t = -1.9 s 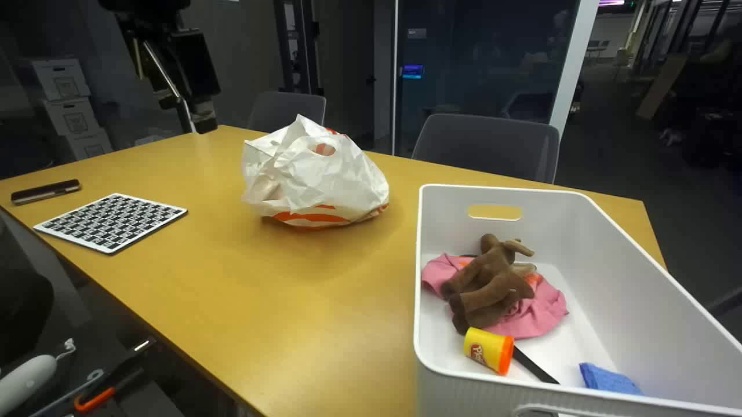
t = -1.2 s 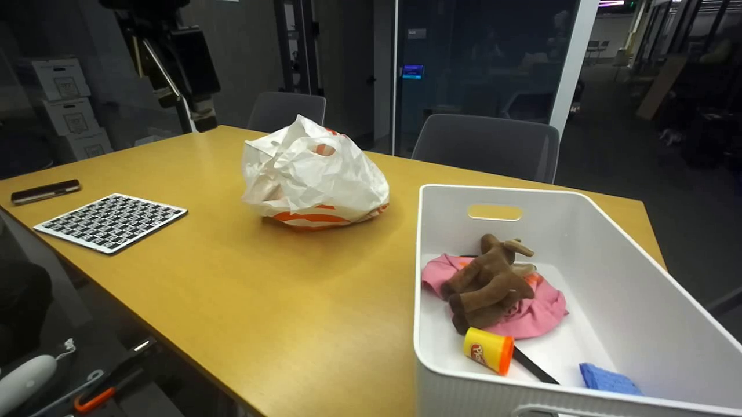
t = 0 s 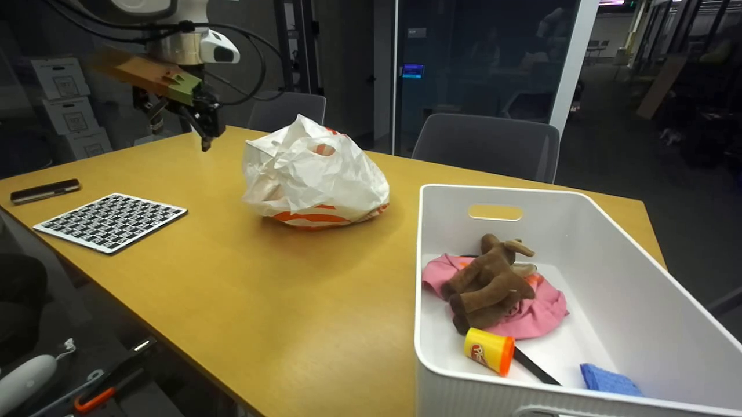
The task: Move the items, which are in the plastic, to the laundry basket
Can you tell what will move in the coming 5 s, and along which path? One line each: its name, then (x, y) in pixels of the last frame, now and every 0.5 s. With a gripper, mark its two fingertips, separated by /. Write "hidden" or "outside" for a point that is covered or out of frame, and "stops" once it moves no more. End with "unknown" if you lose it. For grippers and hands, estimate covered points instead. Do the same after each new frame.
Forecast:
gripper: (206, 149)/(161, 134) (240, 169)/(198, 158) (282, 179)/(242, 180) (299, 174)/(262, 182) (300, 176)/(263, 183) (325, 179)/(291, 191) (327, 181)/(297, 195) (337, 183)/(316, 196) (321, 187)/(316, 189) (315, 170)/(311, 171) (320, 134)/(315, 135)

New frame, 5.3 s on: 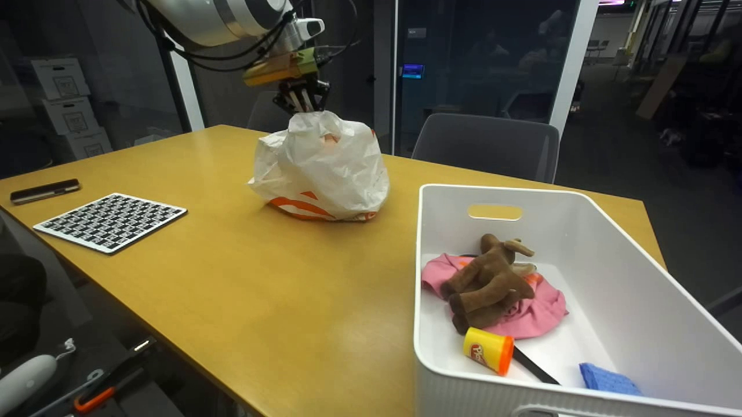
peach printed shirt: (311, 151) (265, 145) (271, 116) (285, 84) (350, 75) (452, 115) (469, 195) (485, 269) stops
gripper: (319, 127)/(315, 128) (266, 112)/(261, 111) (271, 68)/(266, 67) (273, 26)/(267, 25) (343, 16)/(337, 17) (470, 49)/(462, 50) (501, 167)/(481, 161) (456, 119)/(419, 118) (352, 83)/(321, 83) (297, 95)/(266, 86) (266, 134)/(232, 123)

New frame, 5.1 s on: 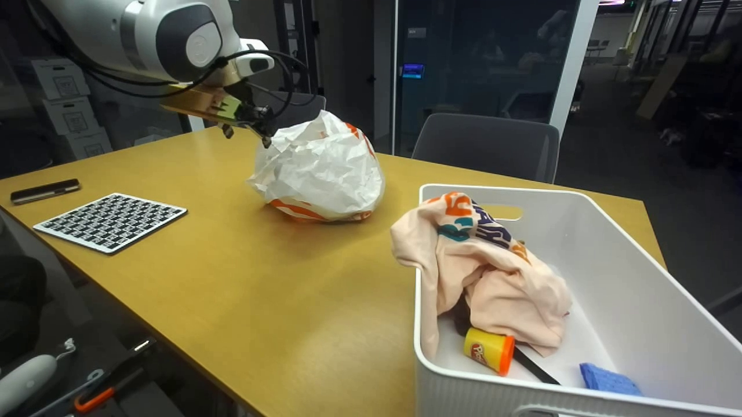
gripper: (267, 144)/(232, 136) (268, 141)/(230, 141) (275, 140)/(237, 148) (278, 130)/(244, 146) (303, 142)/(276, 161) (310, 149)/(286, 170) (310, 152)/(288, 175) (342, 149)/(320, 173) (345, 161)/(320, 183) (348, 168)/(322, 187) (356, 175)/(334, 191)

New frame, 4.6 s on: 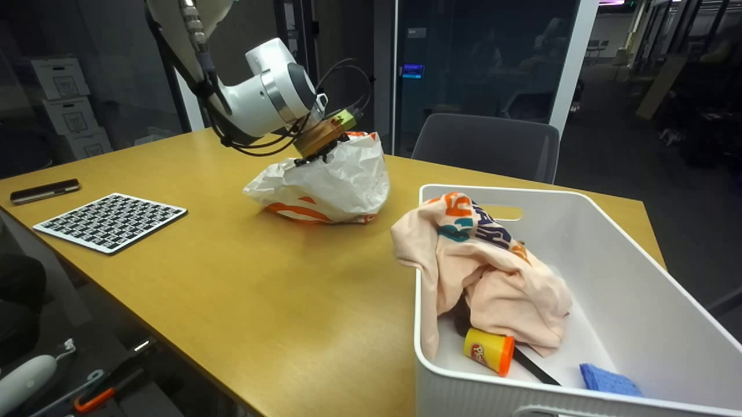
white and orange plastic bag: (321, 180) (312, 179) (302, 178) (292, 177) (289, 174) (303, 167) (306, 166) (306, 167) stops
light grey towel: hidden hidden hidden hidden hidden (304, 127) (300, 101) (308, 70) (362, 45) (413, 58) (450, 146)
gripper: (350, 169)/(324, 188) (356, 176)/(336, 190) (347, 177)/(342, 180) (318, 158)/(313, 159) (307, 137)/(301, 137) (315, 110)/(310, 111) (289, 82)/(283, 82) (306, 38)/(300, 39) outside outside (448, 119)/(442, 118)

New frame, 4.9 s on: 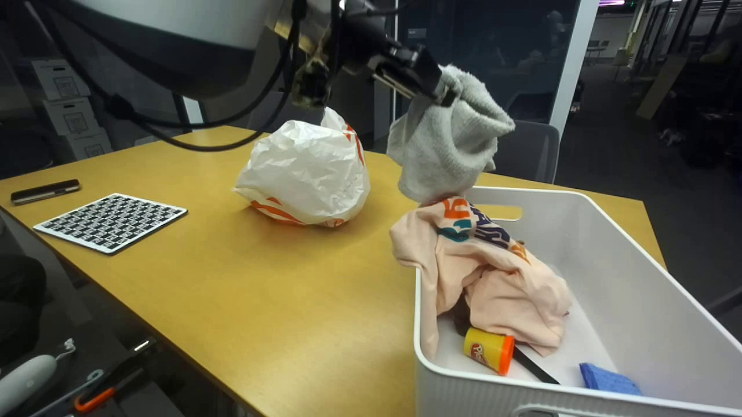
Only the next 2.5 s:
peach printed shirt: (485, 270) (485, 278) (486, 285) stops
light grey towel: (449, 136) (457, 208) (477, 233) stops
gripper: (448, 102)/(442, 102) (460, 194)/(455, 193) (483, 221)/(472, 220) (462, 152)/(434, 158) (405, 138)/(382, 142) (351, 125)/(335, 125)

